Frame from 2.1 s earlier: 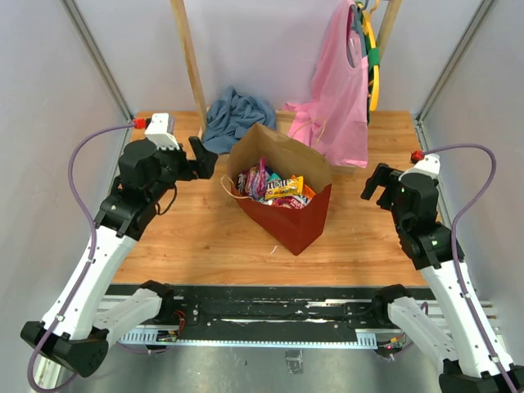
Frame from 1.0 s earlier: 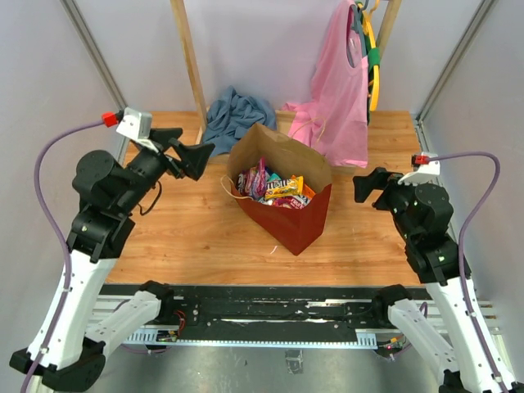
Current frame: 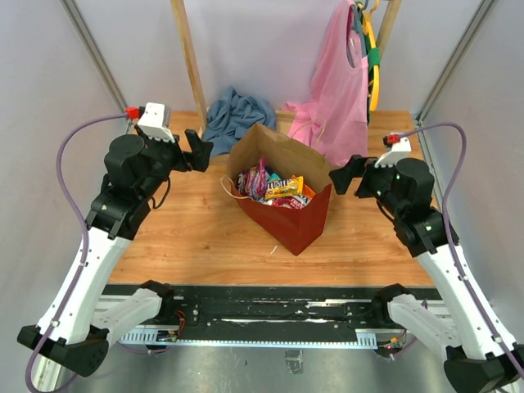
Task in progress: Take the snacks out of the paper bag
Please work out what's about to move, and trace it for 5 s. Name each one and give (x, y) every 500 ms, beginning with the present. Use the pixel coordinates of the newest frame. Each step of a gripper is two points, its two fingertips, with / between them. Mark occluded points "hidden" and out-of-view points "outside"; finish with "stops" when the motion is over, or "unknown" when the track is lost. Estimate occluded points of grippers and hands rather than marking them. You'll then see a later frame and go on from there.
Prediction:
red-brown paper bag: (280, 188) (280, 188) (280, 188) (280, 188) (280, 188) (279, 188) (275, 188) (275, 188) (271, 190) (272, 195) (270, 197)
yellow M&M's packet: (284, 188) (284, 188) (284, 188) (284, 188) (284, 188) (283, 188) (280, 188) (278, 189) (271, 195) (263, 219) (264, 220)
robot's left gripper: (179, 137)/(211, 142) (170, 124)/(205, 131) (191, 139)/(221, 149) (194, 144)/(224, 153) (200, 146)/(228, 155) (200, 148)/(228, 157) (199, 147)/(227, 158) (231, 170)/(241, 201) (221, 145)/(241, 169) (209, 141)/(235, 155) (235, 143)/(255, 164)
robot's right gripper: (331, 172)/(359, 171) (315, 166)/(338, 163) (312, 172)/(334, 167) (307, 174)/(329, 169) (311, 171)/(321, 168) (315, 169)/(316, 169) (306, 169)/(307, 169) (304, 169)/(305, 169) (302, 157)/(303, 157) (302, 153)/(303, 153) (292, 154)/(292, 154)

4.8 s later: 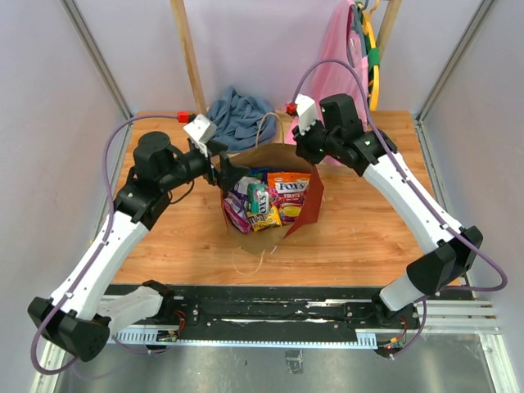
red-brown paper bag: (271, 196) (267, 200) (267, 202) (266, 210) (264, 214) stops
robot's left gripper: (229, 148)/(250, 169) (246, 125)/(264, 146) (266, 128)/(266, 129) (267, 142)/(267, 142) (262, 153)/(263, 154) (244, 147)/(261, 168) (236, 157)/(248, 190) (180, 121)/(212, 133) (145, 113)/(181, 110) (142, 103)/(170, 90) (148, 127)/(171, 111)
robot's right gripper: (296, 153)/(296, 152) (290, 156)/(290, 156) (289, 157)/(289, 156) (282, 164)/(297, 144) (293, 190)/(312, 167) (297, 186)/(319, 164) (298, 186)/(320, 164) (297, 186)/(319, 165) (294, 191)/(315, 171) (297, 208)/(315, 186) (268, 255)/(280, 227)

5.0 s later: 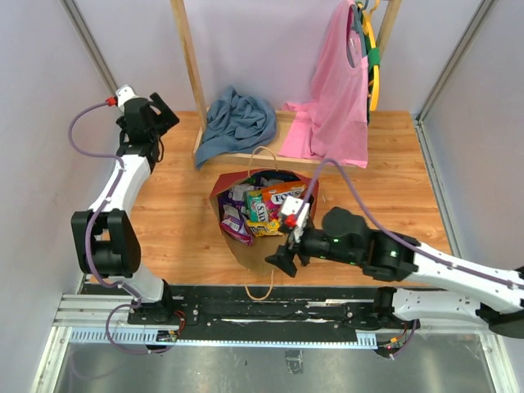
yellow M&M's packet: (264, 228) (264, 228) (264, 228) (264, 228) (264, 229) (255, 232) (291, 215) (328, 198) (347, 192) (332, 192) (334, 182)
robot's left gripper: (148, 128)/(170, 112) (156, 127)/(176, 111) (159, 141)/(175, 126) (186, 178)/(199, 169) (197, 196)/(207, 186) (186, 169)/(200, 162) (173, 167)/(192, 160) (182, 170)/(201, 167) (182, 168)/(202, 164) (173, 161)/(195, 158) (176, 165)/(198, 160)
robot's right gripper: (266, 256)/(278, 229) (265, 236)/(276, 222) (263, 232)/(274, 219) (271, 228)/(283, 216) (270, 224)/(271, 223) (260, 230)/(260, 230) (313, 185)/(313, 184) (362, 170)/(362, 170) (352, 189)/(353, 190) (343, 191)/(343, 192) (341, 170)/(353, 180)

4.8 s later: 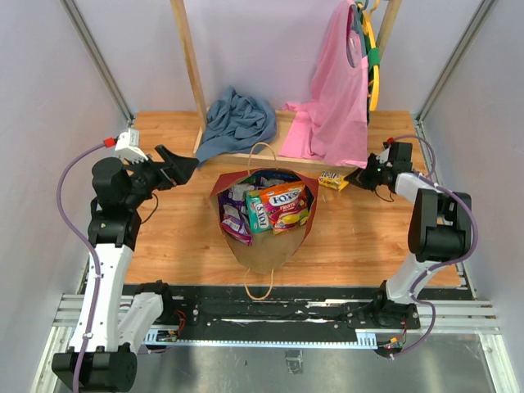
robot's left gripper: (175, 164)/(197, 159) (177, 168)/(199, 164) (175, 171)/(198, 167) (174, 171)/(197, 167) (175, 172)/(198, 168) (175, 173)/(198, 169) (204, 156)/(221, 168) (243, 151)/(260, 164) (265, 150)/(273, 159) (270, 155)/(270, 155) (268, 156)/(268, 156)
robot's right gripper: (345, 179)/(346, 179) (341, 170)/(350, 174) (332, 188)/(334, 188) (329, 175)/(331, 175) (332, 178)/(332, 178) (332, 180)/(332, 180) (331, 165)/(348, 171) (338, 189)/(356, 194) (324, 201)/(344, 198) (269, 214)/(288, 198) (252, 212)/(275, 192)

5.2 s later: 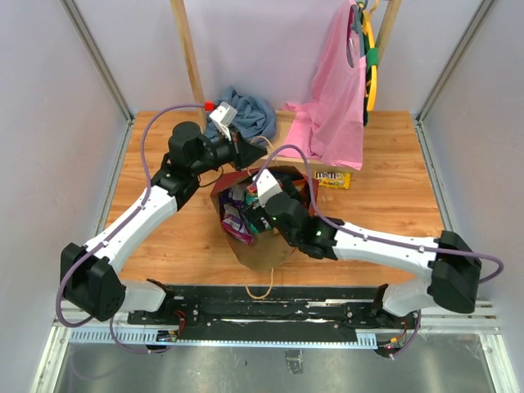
red-brown paper bag: (264, 214) (265, 208) (265, 205) (265, 202) (267, 192) (268, 194) (267, 202) (266, 205) (266, 203) (265, 201) (266, 197)
orange Fox's candy packet: (284, 205) (284, 201) (282, 202) (279, 204) (293, 204) (367, 187) (361, 164) (398, 165) (394, 161) (388, 156) (385, 154)
robot's left gripper: (267, 151)/(267, 151) (264, 145)/(264, 145) (262, 146)/(262, 146) (259, 140)/(259, 140) (254, 138)/(254, 138) (251, 136)/(252, 136) (251, 142)/(251, 142) (249, 143)/(250, 143) (250, 143)/(250, 143) (245, 135)/(246, 136) (246, 133)/(247, 133)
robot's right gripper: (255, 208)/(280, 190) (257, 206)/(282, 191) (270, 199)/(278, 195) (269, 200)/(270, 200) (291, 196)/(292, 195) (399, 175)/(400, 175) (375, 151)/(376, 151) (411, 154)/(411, 154) (396, 147)/(396, 147) (368, 128)/(386, 136) (373, 154)/(378, 157)

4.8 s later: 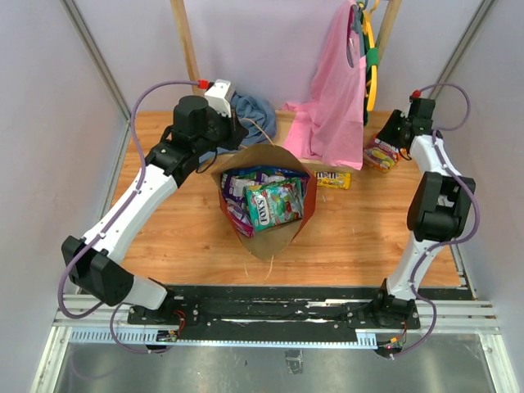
orange Fox's candy packet: (384, 154) (385, 154) (388, 154) (389, 154) (385, 155) (378, 152) (374, 150) (373, 150) (373, 150) (373, 150) hidden
robot's left gripper: (247, 131)/(247, 131) (248, 133)/(248, 133) (249, 133)/(249, 133) (248, 136)/(249, 137) (254, 142)/(255, 142) (253, 145)/(253, 145) (249, 141)/(250, 141) (252, 144)/(253, 144) (258, 148)/(259, 148) (267, 153)/(268, 154) (262, 152)/(263, 152)
robot's right gripper: (377, 137)/(384, 140) (378, 139)/(383, 141) (367, 145)/(390, 150) (386, 133)/(410, 145) (376, 153)/(396, 161) (362, 154)/(379, 153) (362, 156)/(385, 151) (374, 129)/(405, 138) (284, 132)/(299, 111) (269, 152)/(271, 143) (266, 149)/(266, 148)

